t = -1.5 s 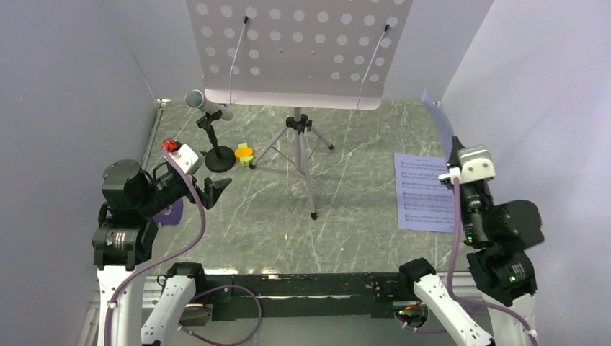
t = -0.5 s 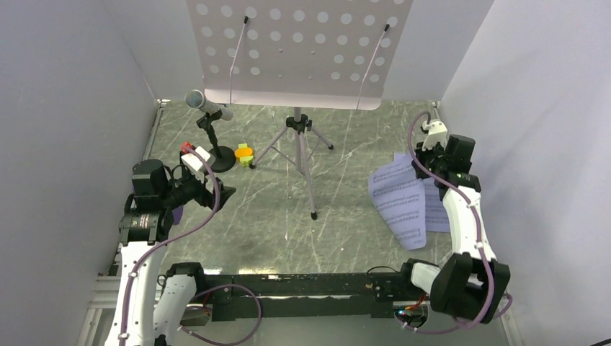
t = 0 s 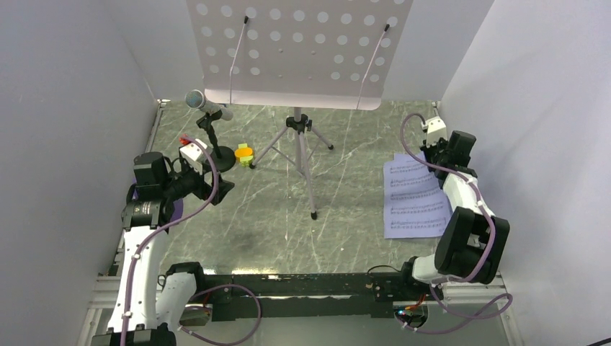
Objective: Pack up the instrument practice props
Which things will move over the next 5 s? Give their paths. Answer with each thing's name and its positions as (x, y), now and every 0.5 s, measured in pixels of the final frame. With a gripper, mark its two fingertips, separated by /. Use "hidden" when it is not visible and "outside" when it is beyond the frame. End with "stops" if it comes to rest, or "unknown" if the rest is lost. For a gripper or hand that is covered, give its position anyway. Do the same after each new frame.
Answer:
lavender sheet music page: (415, 199) (419, 194) (423, 188) stops
robot's left gripper: (213, 167)/(233, 183) (212, 167)/(232, 183) (212, 167)/(232, 182) (213, 165)/(234, 179) (233, 169)/(248, 188) (223, 177)/(238, 201) (203, 144)/(225, 170) (198, 140)/(223, 165) (196, 140)/(222, 165) (189, 136)/(216, 160) (184, 133)/(212, 155)
robot's right gripper: (430, 156)/(430, 156) (442, 157)/(442, 157) (444, 158)/(445, 158) (442, 162)/(456, 156) (394, 157)/(407, 150) (347, 152)/(350, 150) (325, 124)/(324, 126) (312, 118)/(313, 120) (307, 122)/(308, 122) stops

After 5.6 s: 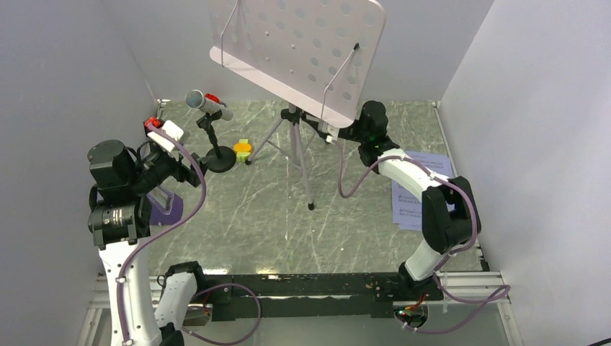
robot's left gripper: (186, 133)/(214, 155) (188, 138)/(216, 160) (190, 140)/(217, 162) (194, 144)/(220, 165) (202, 154)/(227, 172) (202, 153)/(226, 171) (201, 154)/(225, 171) (200, 155)/(224, 172) (196, 153)/(220, 167) (192, 147)/(217, 162) (192, 149)/(218, 165)
robot's right gripper: (303, 118)/(304, 114) (307, 123)/(307, 121) (317, 148)/(317, 137) (349, 118)/(358, 112) (324, 120)/(325, 126) (309, 117)/(309, 122) (306, 115)/(306, 117) (307, 119)/(307, 118) (305, 120)/(306, 118) (313, 135)/(313, 135) (323, 144)/(325, 129)

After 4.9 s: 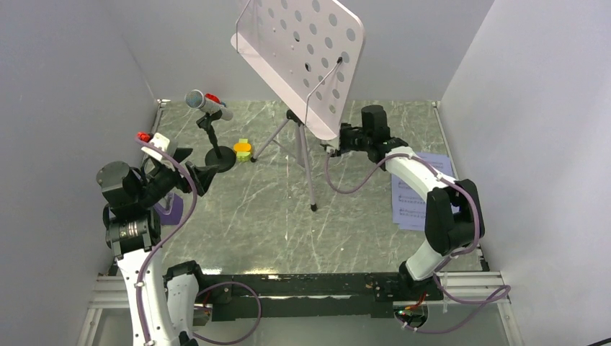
robot's right gripper: (321, 144)/(321, 131) (330, 122)/(333, 114) (312, 124)/(313, 118) (307, 125)/(308, 120) (316, 119)/(318, 112) (306, 120)/(307, 115) (307, 121)/(308, 119) (313, 127)/(313, 126) (334, 152)/(330, 142) (350, 125)/(365, 110) (329, 130)/(335, 126)

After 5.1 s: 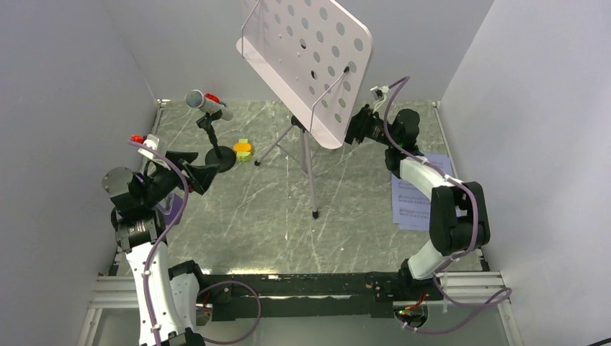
robot's right gripper: (327, 129)/(331, 126) (314, 124)/(315, 122) (311, 126)/(311, 125) (306, 124)/(307, 122) (311, 125)/(310, 124) (322, 139)/(320, 134) (334, 130)/(346, 114) (321, 131)/(324, 130) (316, 120)/(316, 122) (312, 124)/(312, 124) (304, 126)/(305, 125)

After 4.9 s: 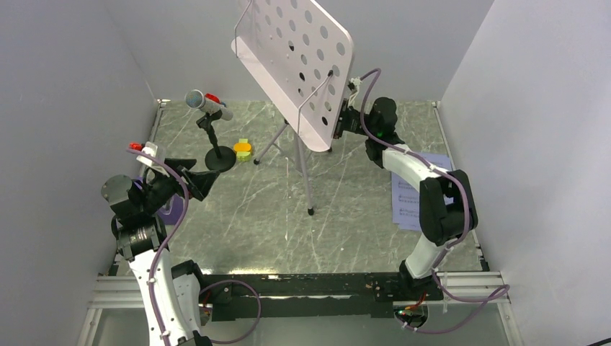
robot's left gripper: (196, 160)/(218, 170) (196, 160)/(218, 171) (196, 161)/(217, 170) (196, 161)/(217, 170) (196, 162)/(218, 171) (207, 161)/(227, 175) (213, 147)/(231, 163) (210, 135)/(229, 151) (211, 130)/(230, 146) (222, 125)/(239, 141) (261, 126)/(273, 147)
robot's right gripper: (305, 126)/(306, 125) (306, 125)/(306, 124) (308, 118)/(308, 116) (310, 119)/(310, 118) (327, 131)/(326, 122) (351, 135)/(371, 116) (346, 114)/(358, 99) (319, 113)/(325, 97) (301, 108)/(306, 95) (290, 97)/(291, 93) (290, 101)/(292, 97)

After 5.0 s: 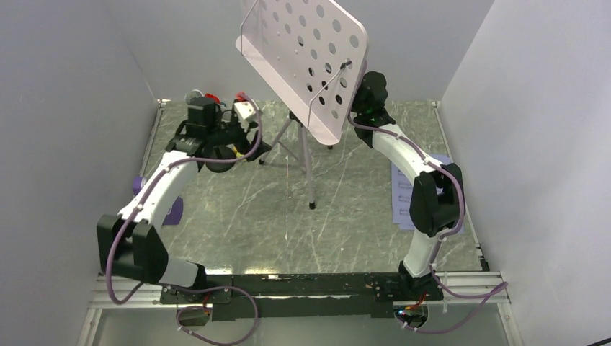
pink perforated tripod music stand: (304, 82) (307, 85) (310, 83) (315, 86) (309, 97) (307, 109) (309, 123) (316, 136) (321, 154) (322, 158) (322, 159)
robot's left gripper: (259, 126)/(272, 147) (278, 127)/(287, 144) (287, 149)/(287, 150) (280, 166)/(280, 168) (284, 187)/(284, 189) (289, 191)/(290, 193) (294, 195)/(296, 196) (300, 199)/(301, 200) (302, 205)/(304, 205) (309, 199)/(316, 200) (303, 201)/(311, 205)
robot's right gripper: (290, 100)/(291, 97) (293, 105)/(294, 101) (296, 104)/(296, 101) (298, 111)/(298, 108) (294, 123)/(295, 123) (300, 131)/(301, 132) (302, 138)/(304, 139) (310, 149)/(312, 152) (348, 164)/(359, 180) (343, 171)/(355, 179) (330, 191)/(334, 192)

